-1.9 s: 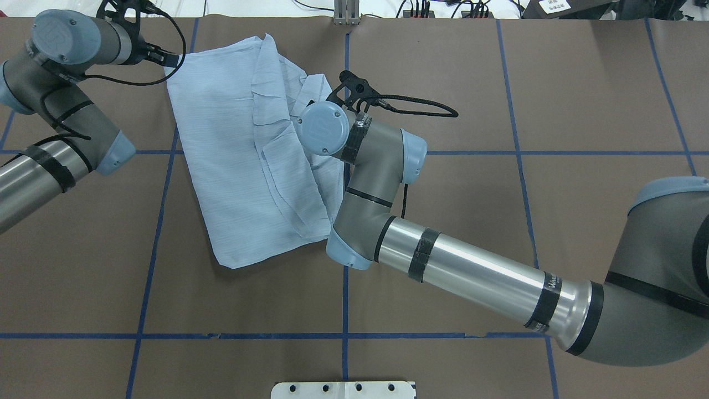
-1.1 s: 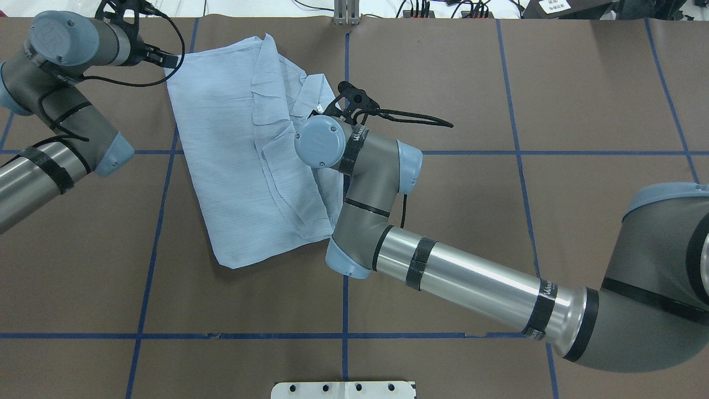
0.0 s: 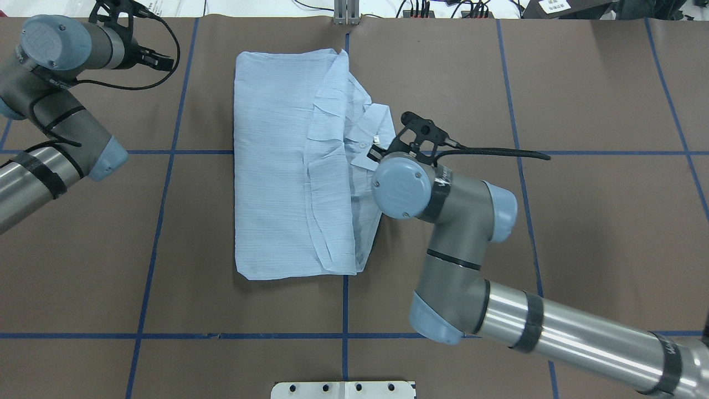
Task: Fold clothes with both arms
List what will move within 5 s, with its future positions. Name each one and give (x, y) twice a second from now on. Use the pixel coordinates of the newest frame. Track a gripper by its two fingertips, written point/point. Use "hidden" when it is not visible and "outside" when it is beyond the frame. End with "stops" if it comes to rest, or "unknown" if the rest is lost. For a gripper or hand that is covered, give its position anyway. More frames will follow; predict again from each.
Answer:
light blue shirt: (304, 165) (317, 170) (331, 174) (341, 177) stops
robot's right gripper: (395, 160)/(396, 160) (429, 179)/(430, 179) (431, 167)/(446, 172) (403, 148)/(445, 155) (340, 137)/(380, 142) (320, 168)/(359, 169) (328, 182)/(365, 182) (340, 184)/(376, 182) (350, 181)/(386, 177) (379, 181)/(416, 174) (456, 185)/(496, 173)

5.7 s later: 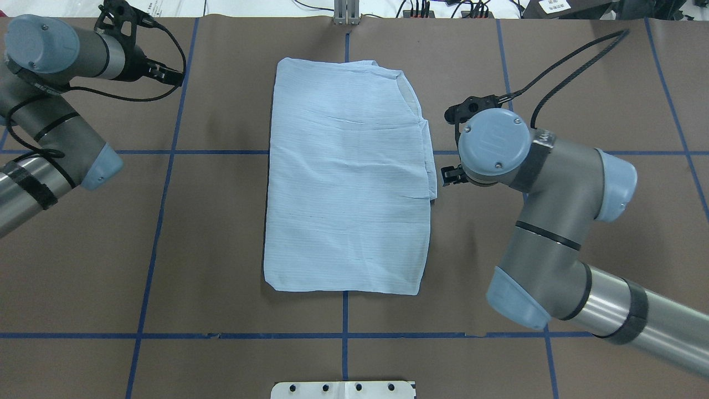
robot's left gripper: (149, 62)/(184, 78) (171, 108)/(205, 117) (214, 189)/(250, 190) (242, 244)/(280, 243) (251, 263)/(288, 263) (270, 272)/(288, 272) (275, 274)/(284, 274) (280, 274)/(281, 274) stops
robot's right gripper: (460, 179)/(504, 168) (447, 174)/(493, 175) (454, 182)/(494, 196) (451, 185)/(490, 199) (449, 186)/(488, 200) (448, 187)/(487, 200) (447, 188)/(487, 201) (440, 193)/(477, 209) (395, 219)/(425, 245) (380, 249)/(400, 273) (379, 260)/(400, 285)

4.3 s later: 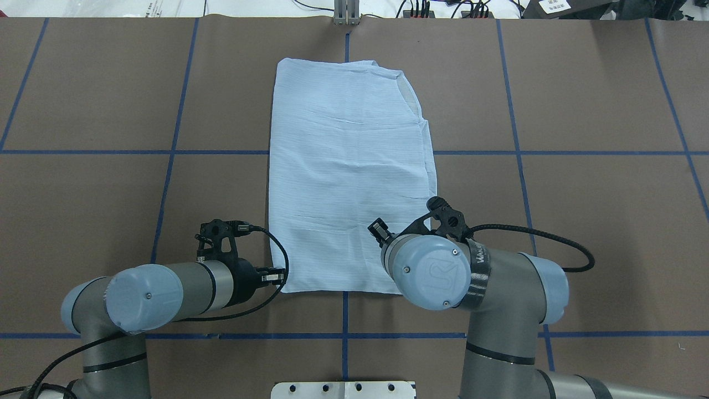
light blue shirt: (348, 180) (348, 180) (348, 180) (348, 180) (348, 181) (348, 182) (348, 183) (341, 196) (335, 191) (332, 182) (331, 177)
robot's left gripper: (282, 273)/(283, 273) (283, 272)/(284, 272) (283, 272)/(283, 272) (283, 273)/(283, 273) (283, 273)/(283, 273) (283, 273)/(284, 273) (289, 277)/(290, 277) (282, 287)/(283, 287) (274, 213)/(275, 213) (245, 150)/(246, 150) (245, 132)/(245, 132)
robot's right gripper: (383, 238)/(404, 262) (379, 256)/(400, 281) (380, 264)/(400, 288) (376, 268)/(396, 292) (370, 268)/(385, 288) (378, 269)/(378, 270) (382, 252)/(383, 253) (404, 252)/(405, 252) (384, 210)/(385, 211) (361, 148)/(362, 149) (350, 123)/(351, 123)

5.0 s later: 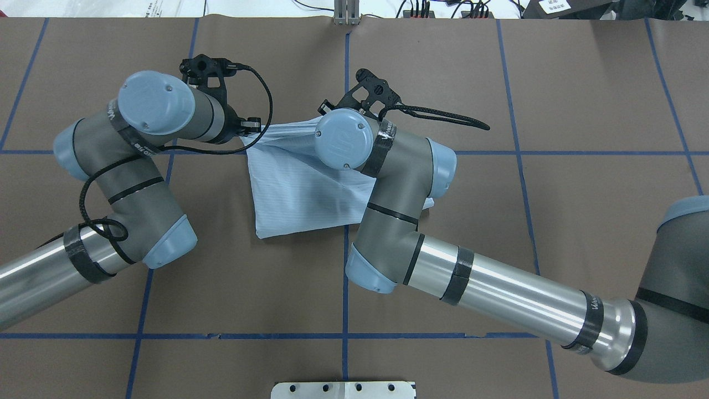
robot's left gripper: (244, 132)/(245, 132) (250, 127)/(251, 127) (250, 127)/(251, 127) (235, 121)/(269, 124) (231, 127)/(269, 131) (222, 116)/(260, 120) (191, 78)/(230, 85) (135, 41)/(174, 57) (6, 19)/(43, 44) outside outside
robot's right gripper: (350, 123)/(351, 124) (350, 119)/(351, 119) (345, 116)/(349, 119) (335, 98)/(365, 116) (339, 97)/(373, 117) (345, 101)/(380, 119) (355, 105)/(391, 120) (419, 100)/(461, 108) (561, 98)/(607, 95) outside outside

